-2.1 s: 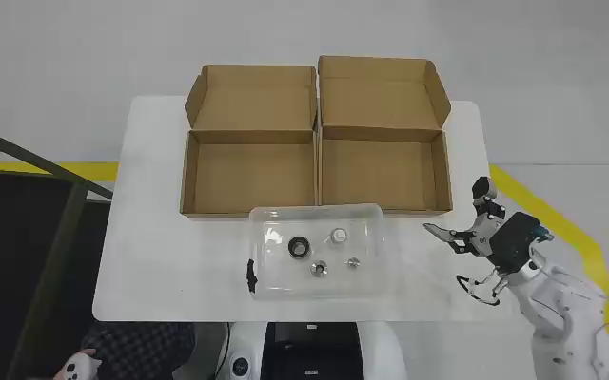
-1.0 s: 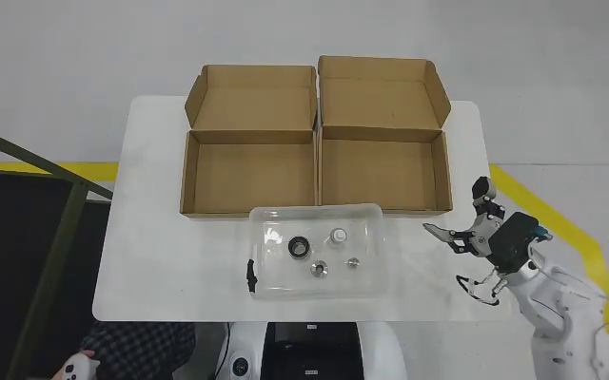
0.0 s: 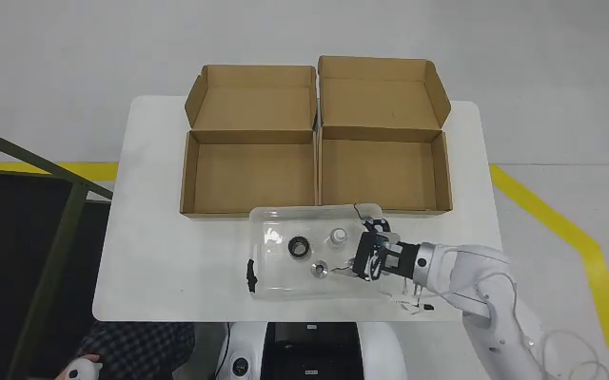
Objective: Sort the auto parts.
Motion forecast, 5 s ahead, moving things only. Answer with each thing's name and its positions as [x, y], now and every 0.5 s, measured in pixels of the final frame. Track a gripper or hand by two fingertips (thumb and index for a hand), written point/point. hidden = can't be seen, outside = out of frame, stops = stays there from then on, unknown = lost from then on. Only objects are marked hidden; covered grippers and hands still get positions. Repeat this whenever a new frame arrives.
white spray bottle: [339, 236] [339, 236] [339, 236] [339, 236] [340, 227] [343, 213] [381, 188] [403, 175] [384, 168] [361, 154] [350, 158]
robot's right gripper: [332, 273]/[352, 207] [329, 272]/[346, 209] [329, 255]/[338, 221] [327, 244]/[332, 226] [323, 249]/[327, 229] [335, 223]/[342, 199] [380, 193]/[391, 166] [395, 185]/[407, 157] [371, 179]/[382, 155] [353, 156]/[364, 140] [340, 157]/[350, 145]

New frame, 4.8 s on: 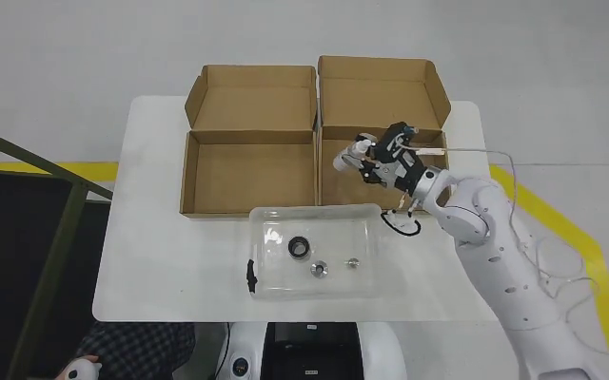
robot's right gripper: [343, 156]/[354, 143] [338, 158]/[349, 146] [337, 163]/[348, 152] [329, 176]/[362, 138] [331, 206]/[367, 149] [335, 261]/[358, 198] [346, 286]/[361, 223] [347, 282]/[358, 230] [348, 278]/[354, 239] [349, 273]/[354, 245] [345, 265]/[346, 257]

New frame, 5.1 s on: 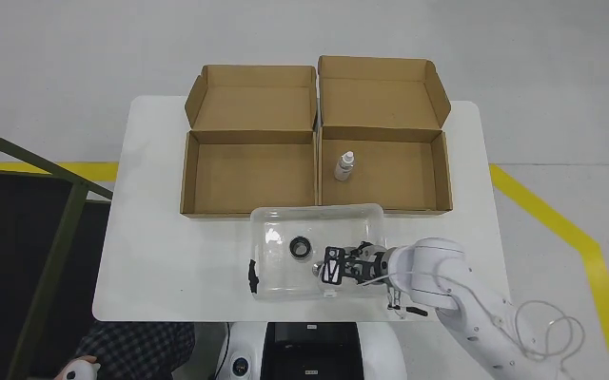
small yellowish bottle with silver cap: hidden hidden [322, 249] [335, 219] [359, 189] [369, 177] [361, 177] [368, 173] [375, 174] hidden hidden
robot's right gripper: [344, 265]/[345, 256] [332, 260]/[333, 251] [315, 256]/[317, 246] [325, 229]/[328, 216] [356, 191]/[361, 178] [368, 180]/[373, 167] [358, 180]/[362, 169] [365, 173]/[370, 164] [369, 173]/[374, 166] stops

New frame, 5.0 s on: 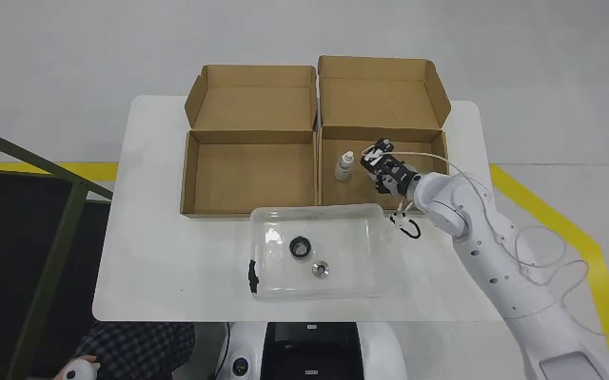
robot's right gripper: [370, 172]/[375, 167] [363, 176]/[375, 163] [359, 176]/[375, 157] [346, 215]/[359, 190] [329, 256]/[335, 228] [325, 275]/[328, 247] [323, 279]/[324, 251] [322, 281]/[323, 252] [320, 284]/[321, 254] [317, 276]/[317, 260] [318, 274]/[318, 257]

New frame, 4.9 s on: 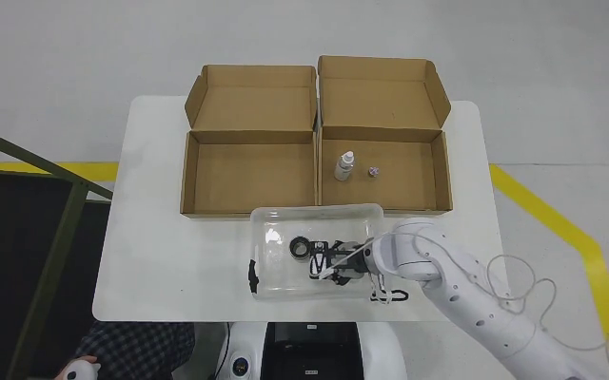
silver metal bushing: hidden [327, 251] [326, 233] [330, 208] [340, 186] [346, 173] [330, 170] [307, 164] [297, 157] hidden hidden
human hand: [96, 358]/[99, 371] [97, 358]/[99, 371] [97, 358]/[99, 371] [97, 358]/[99, 371] [97, 358]/[99, 371] [96, 357]/[99, 371] [88, 364]/[91, 374] [75, 374]/[78, 378] outside [138, 370]/[142, 378] [138, 370]/[142, 378]
robot's right gripper: [317, 274]/[317, 258] [324, 265]/[324, 248] [319, 243]/[322, 224] [315, 223]/[319, 201] [327, 195]/[333, 174] [336, 181]/[343, 162] [317, 181]/[324, 163] [296, 174]/[304, 158] [287, 166]/[295, 152] stops

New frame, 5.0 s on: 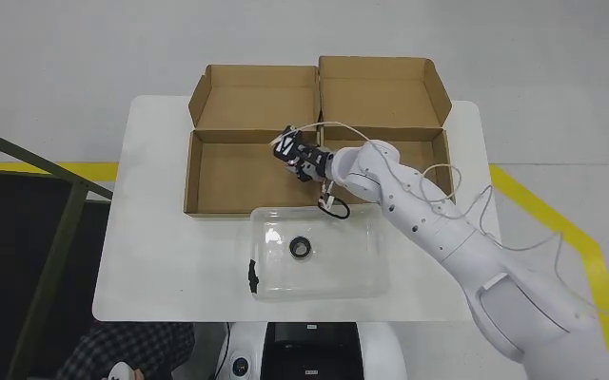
black bearing ring: [300, 247] [300, 247] [300, 247] hidden hidden [299, 247] [299, 248] [298, 248] [296, 249] [296, 242] [301, 223]
robot's right gripper: [290, 167]/[297, 154] [285, 171]/[293, 154] [274, 170]/[284, 149] [273, 217]/[280, 185] [292, 258]/[295, 224] [300, 266]/[303, 224] [298, 269]/[301, 226] [294, 265]/[295, 234] [291, 264]/[292, 237] [292, 259]/[293, 230] [293, 240]/[298, 207]

